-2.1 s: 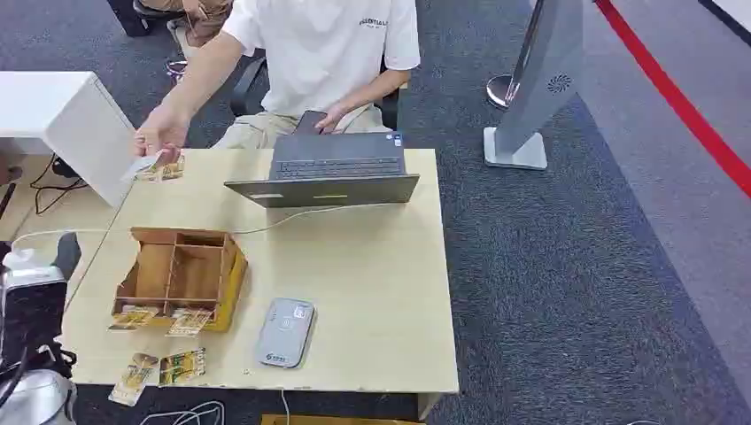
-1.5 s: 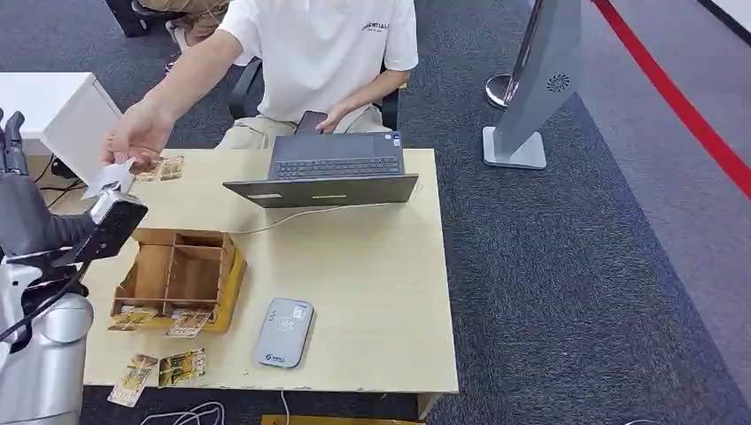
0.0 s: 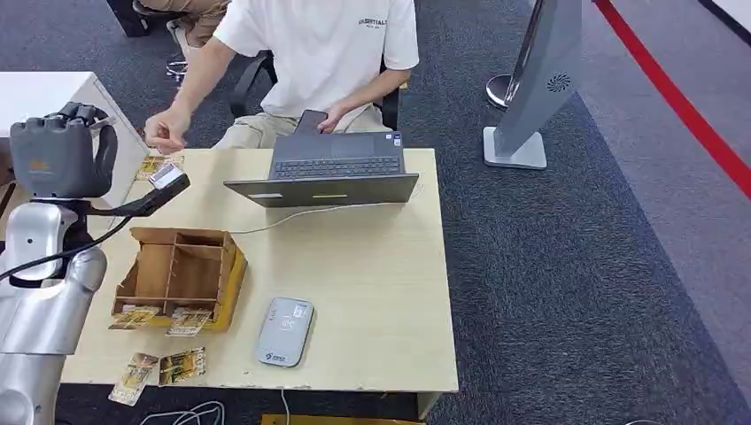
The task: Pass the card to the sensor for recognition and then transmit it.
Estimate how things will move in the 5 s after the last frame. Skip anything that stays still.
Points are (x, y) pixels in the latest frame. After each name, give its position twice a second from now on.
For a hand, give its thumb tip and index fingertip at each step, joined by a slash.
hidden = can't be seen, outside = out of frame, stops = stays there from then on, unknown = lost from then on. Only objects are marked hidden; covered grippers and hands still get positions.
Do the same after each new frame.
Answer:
white card: (97, 124) (146, 197) (221, 277) (249, 303) (259, 317) (226, 260) (184, 186) (135, 131) (140, 136) (210, 179) (229, 194)
robot hand: (108, 127)/(101, 114) (162, 196)/(157, 187) (227, 276)/(221, 269) (259, 306)/(255, 295) (269, 321)/(267, 309) (235, 264)/(234, 252) (192, 191)/(190, 179) (142, 136)/(138, 122) (123, 137)/(106, 96) (168, 204)/(145, 135) (210, 295)/(204, 240)
human hand on the left: (168, 144)/(181, 147) (217, 180)/(209, 181) (221, 187)/(214, 191) (221, 187)/(214, 191) (221, 187)/(214, 191) (213, 183)/(205, 188) (203, 179)/(195, 184) (160, 152)/(151, 151) (146, 138)/(135, 130) (215, 174)/(205, 174) (227, 183)/(219, 189)

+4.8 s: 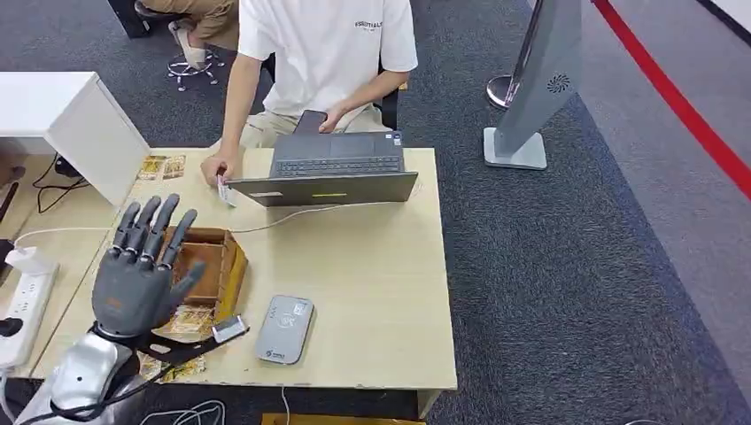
robot hand: (201, 267)/(192, 211) (224, 339)/(222, 283) (214, 368)/(216, 310) (183, 369)/(187, 309) (165, 353)/(167, 294) (168, 334)/(169, 273) (182, 333)/(185, 264) (185, 334)/(187, 265) (188, 335)/(189, 265) (195, 335)/(197, 269) (200, 321)/(199, 294)
human hand on the left: (225, 180)/(217, 186) (230, 187)/(222, 195) (232, 190)/(224, 199) (231, 190)/(224, 201) (232, 191)/(225, 203) (233, 191)/(227, 204) (235, 191)/(229, 204) (235, 191)/(228, 204) (235, 191)/(228, 204) (233, 190)/(225, 201) (232, 188)/(224, 199)

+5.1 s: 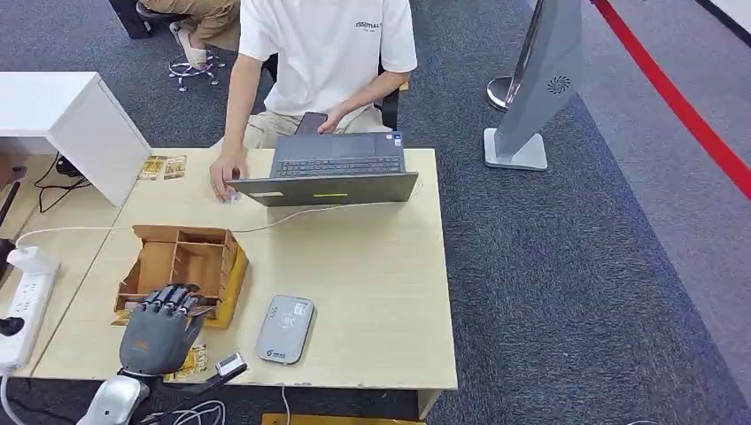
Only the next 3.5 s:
yellow printed card: (194, 315) (191, 311) (202, 294) (184, 157) (203, 165) (222, 172) (229, 176) (232, 175)
robot hand: (201, 318)/(199, 301) (203, 313)/(199, 302) (214, 297)/(209, 284) (192, 163)/(191, 149) (180, 163)/(170, 123) (167, 162)/(149, 97) outside outside
human hand on the left: (232, 188)/(224, 198) (232, 188)/(225, 198) (232, 188)/(224, 200) (214, 163)/(188, 153) (214, 166)/(196, 164) (215, 168)/(204, 175) (219, 176)/(209, 188) (227, 182)/(215, 194)

